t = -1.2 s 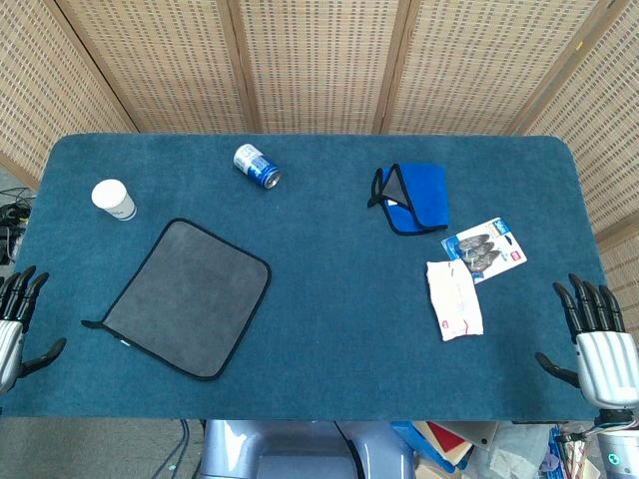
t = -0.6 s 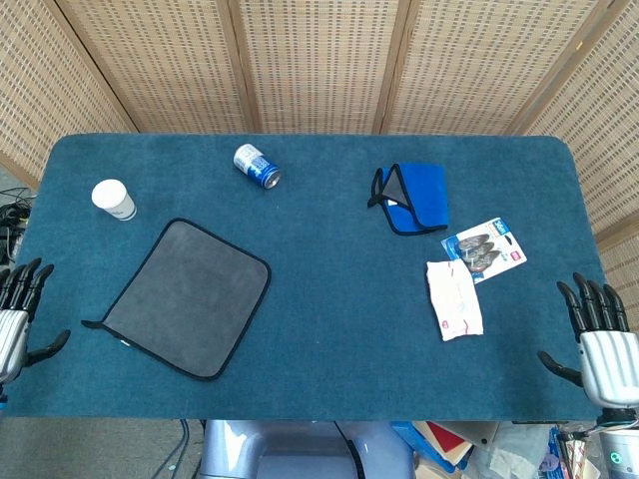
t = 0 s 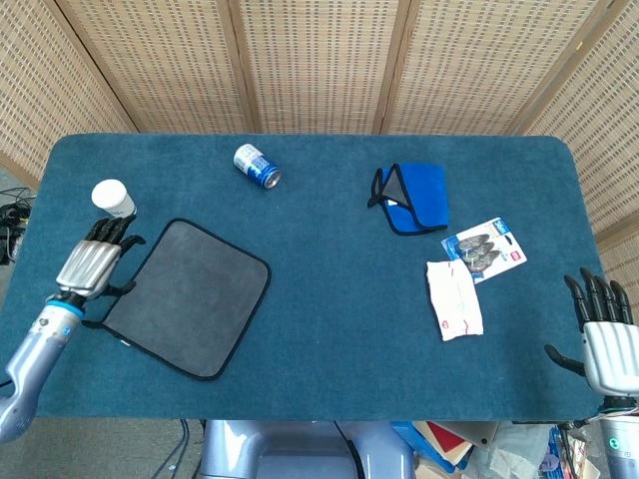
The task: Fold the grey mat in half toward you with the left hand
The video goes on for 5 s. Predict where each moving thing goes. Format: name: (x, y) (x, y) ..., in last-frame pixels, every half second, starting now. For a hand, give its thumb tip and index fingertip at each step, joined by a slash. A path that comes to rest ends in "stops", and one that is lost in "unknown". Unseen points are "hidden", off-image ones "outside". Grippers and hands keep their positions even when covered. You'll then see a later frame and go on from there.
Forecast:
grey and green mat: (189, 298) (189, 298) (189, 298) (189, 298) (189, 298) (189, 298) (188, 298) (188, 298) (187, 298) (184, 304) (178, 317)
left robot hand: (134, 283)/(144, 242) (174, 259)/(184, 230) (198, 255)/(208, 229) (215, 253)/(225, 230) (220, 256)/(229, 235) (218, 257)/(225, 243) (217, 256)/(220, 248) (216, 255)/(219, 248) (211, 257)/(214, 250) (196, 277)/(199, 269) (174, 306)/(178, 296)

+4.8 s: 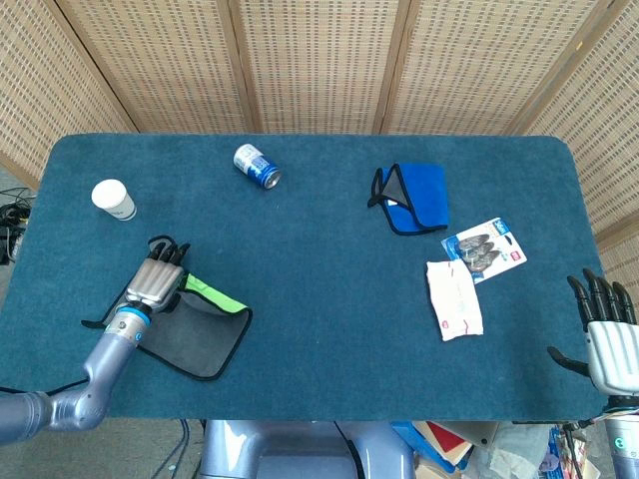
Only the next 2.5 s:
grey and green mat: (179, 314) (177, 321) (176, 324) stops
left robot hand: (179, 297)/(183, 288) (166, 318)/(170, 308) (161, 334)/(166, 323) (159, 343)/(164, 333) (156, 348)/(164, 330) (153, 344)/(170, 294)

